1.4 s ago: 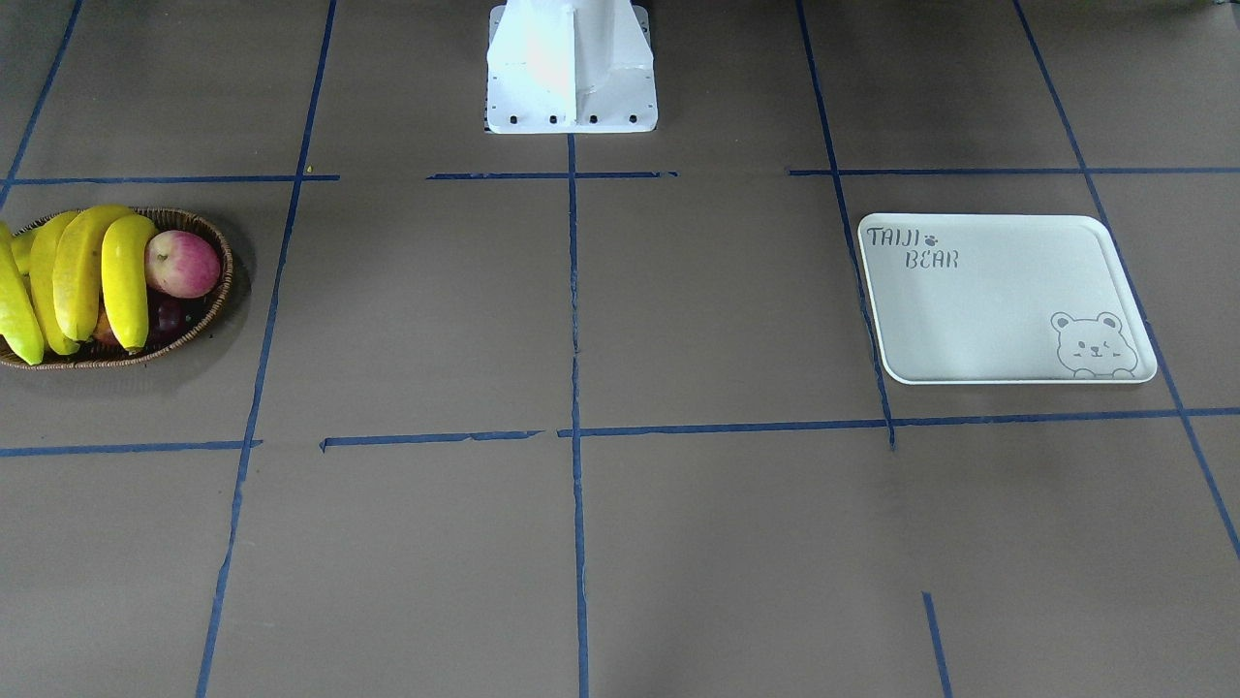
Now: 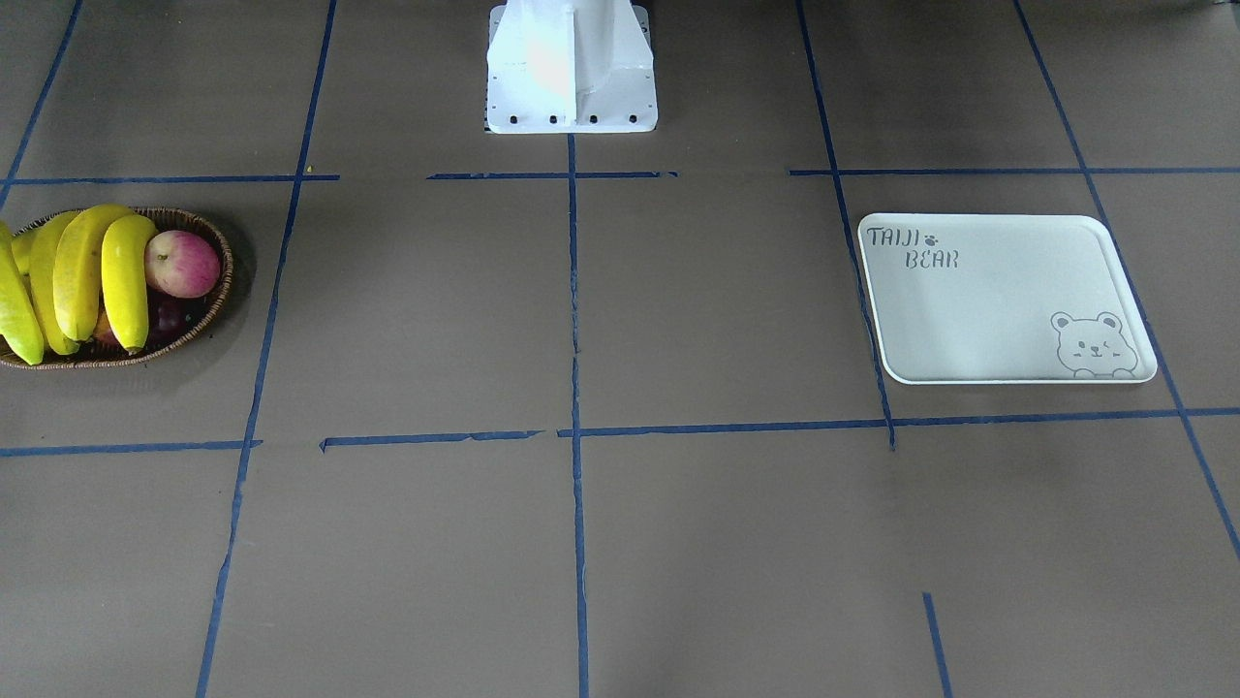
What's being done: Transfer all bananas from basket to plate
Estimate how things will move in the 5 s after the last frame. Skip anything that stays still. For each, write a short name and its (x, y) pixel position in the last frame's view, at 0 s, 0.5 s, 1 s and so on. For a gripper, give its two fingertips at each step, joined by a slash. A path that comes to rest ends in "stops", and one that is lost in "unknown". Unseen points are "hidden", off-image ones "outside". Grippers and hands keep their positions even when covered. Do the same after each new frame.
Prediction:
yellow banana: (15, 304) (15, 309) (14, 313) (14, 318) (8, 318) (2, 318) (11, 310) (82, 297) (212, 285) (360, 274) (468, 242)
robot's left gripper: outside outside outside/(1238, 174) outside/(1238, 174) outside/(1238, 174) outside/(1238, 174) outside/(1238, 174) outside/(1235, 197) (1222, 229)/(1156, 210) (1039, 225)/(982, 203) (934, 213)/(880, 195)
robot's right gripper: outside (11, 238)/outside (14, 247)/outside (9, 260)/outside (6, 264)/outside outside outside (96, 251)/(67, 268) (288, 247)/(261, 263) (440, 218)/(414, 233) (528, 184)/(503, 198)

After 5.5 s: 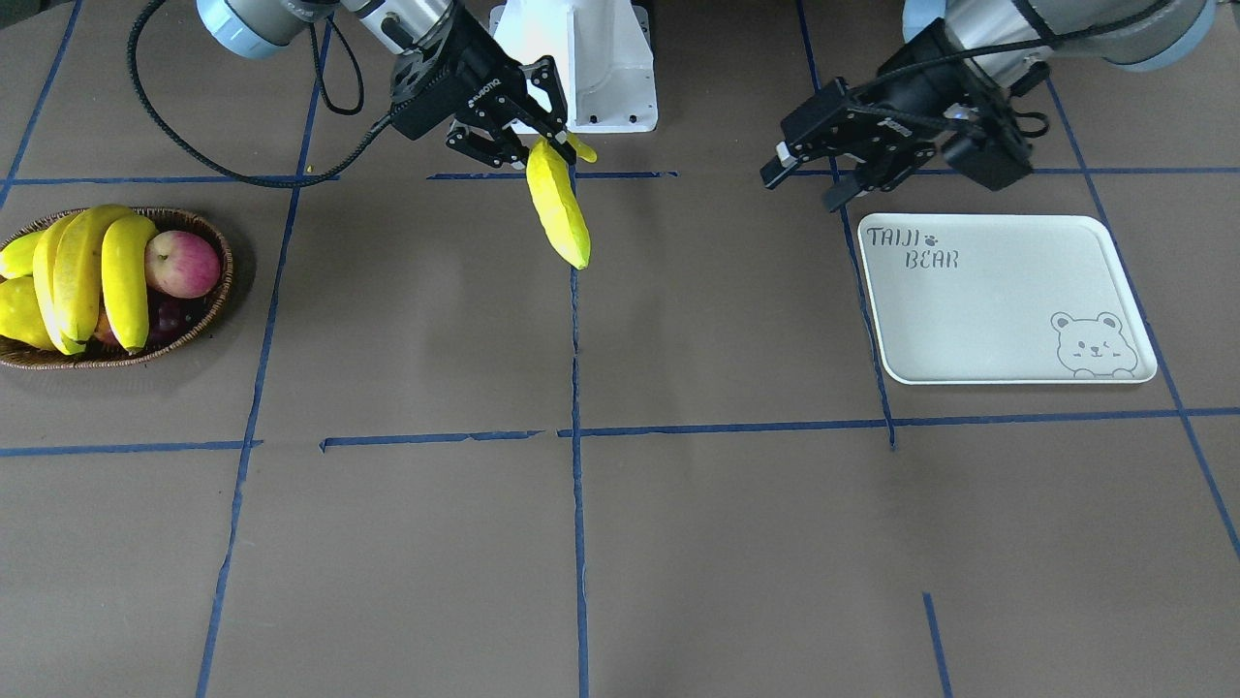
yellow banana: (558, 202) (587, 198) (616, 194) (639, 195) (654, 203) (669, 210) (721, 223) (837, 243) (954, 263) (1048, 281) (1084, 297)
robot's left gripper: (798, 202)/(741, 178) (699, 190)/(640, 166) (655, 189)/(594, 167) (626, 193)/(595, 182) (625, 194)/(601, 186) (633, 197)/(610, 189) (711, 237)/(690, 235) (847, 271)/(829, 274) (973, 278)/(956, 284) (1083, 303)/(1064, 311) (1117, 314)/(1099, 323)
robot's right gripper: (582, 157)/(558, 173) (626, 148)/(602, 164) (645, 148)/(621, 164) (647, 147)/(623, 163) (650, 141)/(622, 159) (658, 114)/(594, 159) (581, 125)/(518, 166) (455, 178)/(392, 209) (292, 220)/(226, 248) (172, 237)/(97, 265) (100, 242)/(16, 273)

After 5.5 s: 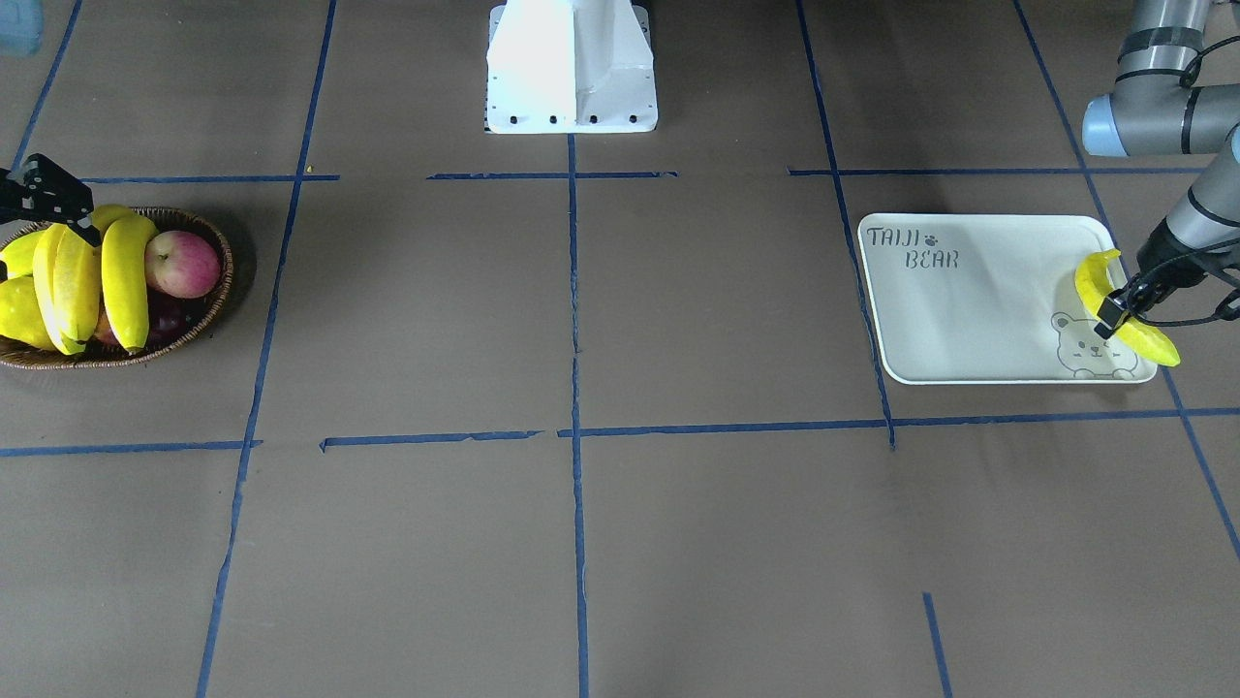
yellow banana: (124, 279) (124, 279) (124, 279) (124, 279) (124, 279) (124, 279) (124, 279) (124, 279) (124, 279) (132, 272) (145, 258)
robot's left gripper: (1117, 325)/(1100, 334) (1124, 317)/(1092, 332) (1147, 299)/(1101, 307) (1126, 289)/(1088, 292) (1102, 288)/(1063, 288) stops
robot's right gripper: (95, 241)/(11, 272) (93, 242)/(7, 273) (80, 240)/outside (49, 235)/outside (119, 236)/(34, 257) (162, 234)/(89, 252) (163, 233)/(102, 249) (159, 231)/(97, 247) (157, 239)/(99, 254) (161, 241)/(113, 254) (155, 244)/(123, 253)

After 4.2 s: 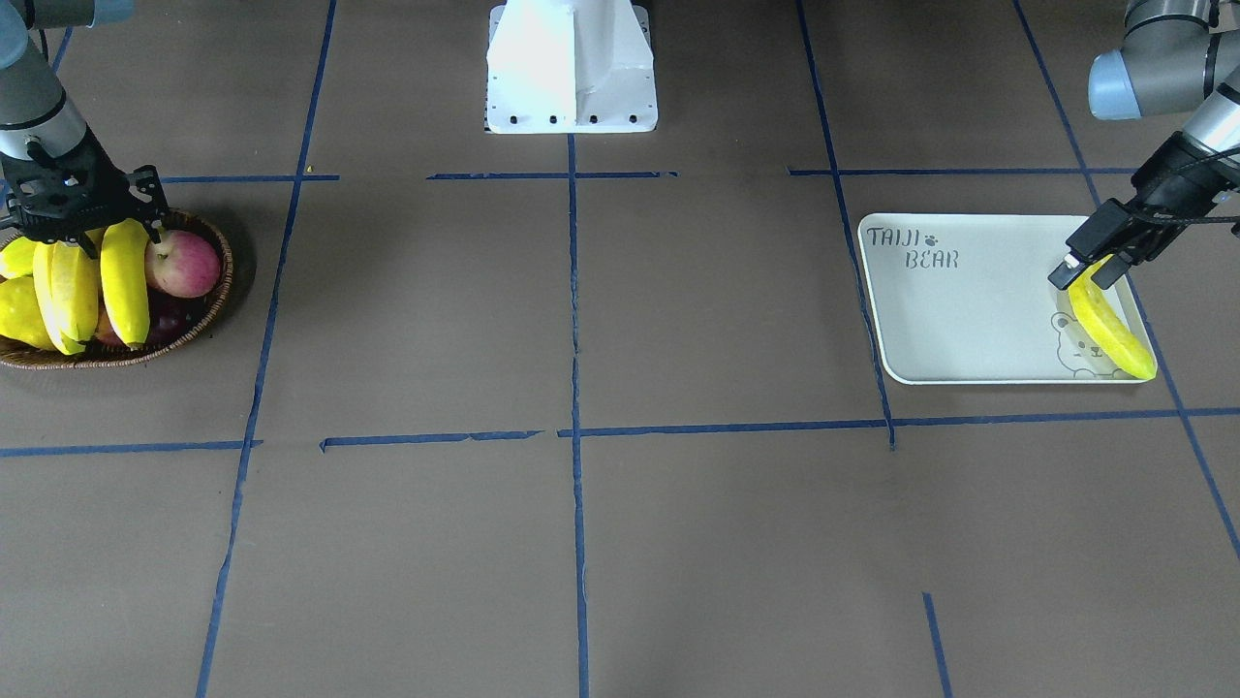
yellow banana: (124, 279) (138, 265) (152, 252) (165, 238) (262, 236) (368, 235) (462, 232) (538, 226) (613, 220) (630, 216) (636, 212)
robot's left gripper: (1096, 286)/(1056, 286) (1095, 286)/(1056, 286) (1094, 286)/(1055, 286) (1087, 285)/(1047, 285) (1036, 289)/(1005, 285) (950, 278)/(918, 269) (861, 264)/(828, 252) (738, 248)/(702, 229) (676, 235)/(636, 215) (656, 233)/(616, 215) (639, 232)/(602, 218)
robot's right gripper: (160, 240)/(105, 255) (160, 242)/(116, 254) (157, 241)/(124, 250) (174, 214)/(142, 225) (247, 205)/(215, 218) (378, 207)/(348, 220) (487, 204)/(459, 218) (585, 210)/(558, 225) (635, 191)/(608, 207) (649, 180)/(621, 197) (652, 176)/(625, 192)

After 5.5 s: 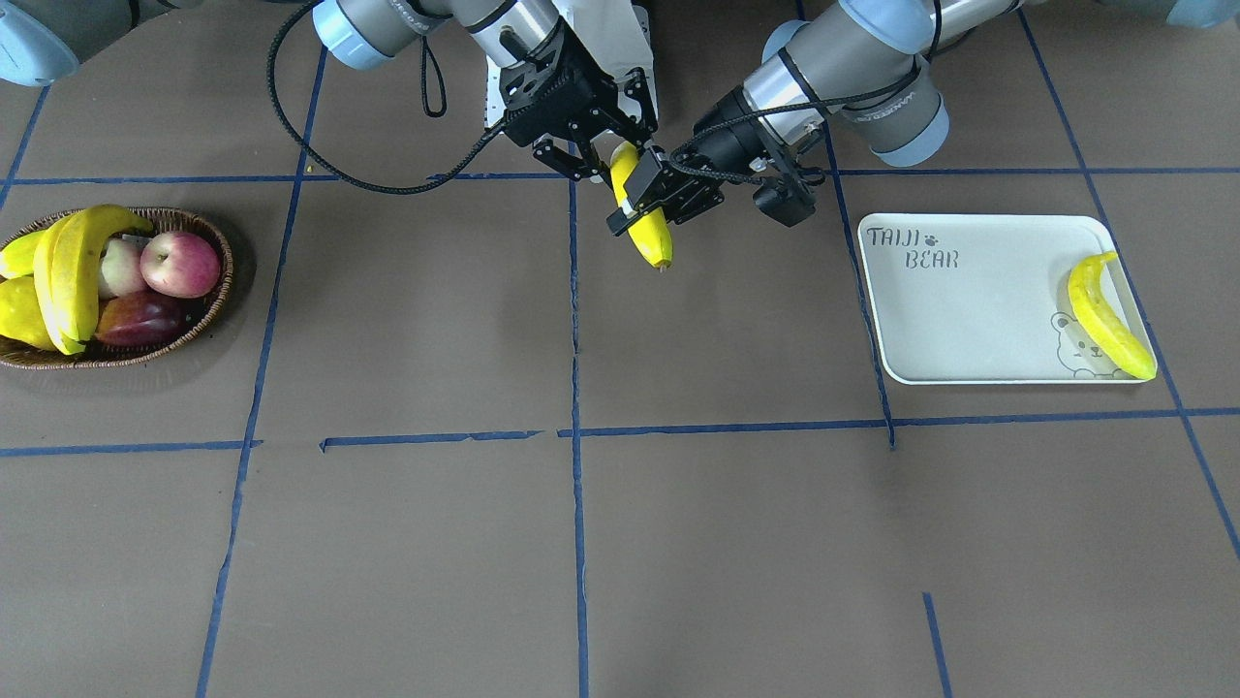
yellow banana: (641, 207) (652, 210) (666, 214) (784, 230) (902, 246) (981, 267) (1049, 289) (1062, 304) (1063, 318) (1064, 328) (1064, 328)
robot's left gripper: (629, 235)/(610, 228) (635, 238)/(619, 232) (695, 263)/(681, 260) (819, 282)/(807, 286) (934, 284)/(924, 293) (1037, 303)/(1025, 315) (1077, 327)/(1066, 340) (1103, 344)/(1089, 357) (1115, 323)/(1081, 353) (1112, 304)/(1077, 326) (1093, 288)/(1056, 302)
robot's right gripper: (656, 170)/(625, 190) (665, 146)/(600, 189) (598, 162)/(534, 201) (477, 220)/(407, 247) (368, 213)/(291, 239) (315, 212)/(235, 240) (313, 213)/(234, 242) (314, 214)/(235, 242) (314, 214)/(234, 243) (279, 211)/(197, 240) (180, 186)/(93, 212)

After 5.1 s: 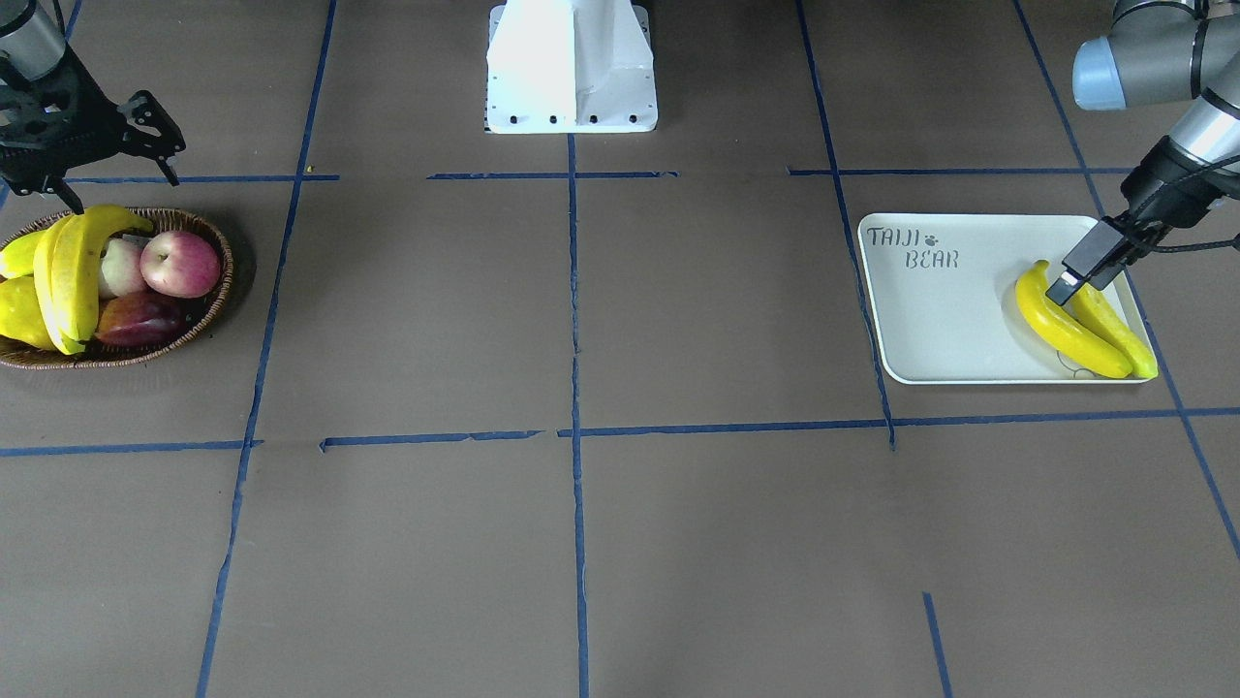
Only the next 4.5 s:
yellow banana: (79, 266) (79, 266) (79, 266) (79, 266) (80, 266) (83, 267) (96, 268) (101, 260) (104, 251) (106, 242)
robot's left gripper: (1091, 287)/(1055, 301) (1080, 284)/(1042, 295) (1078, 283)/(1041, 293) (1077, 282)/(1040, 293) (1077, 281)/(1040, 292) (1080, 275)/(1043, 285) (1082, 274)/(1045, 283) (1082, 274)/(1045, 284) (1080, 274)/(1043, 283) (1071, 275)/(1033, 280)
robot's right gripper: (172, 182)/(85, 208) (141, 176)/(56, 203) (120, 204)/(39, 225) (110, 222)/(31, 234) (119, 226)/(46, 237) (127, 227)/(65, 238) (132, 230)/(88, 238) (130, 229)/(93, 236) (129, 214)/(97, 221) (133, 200)/(101, 210)

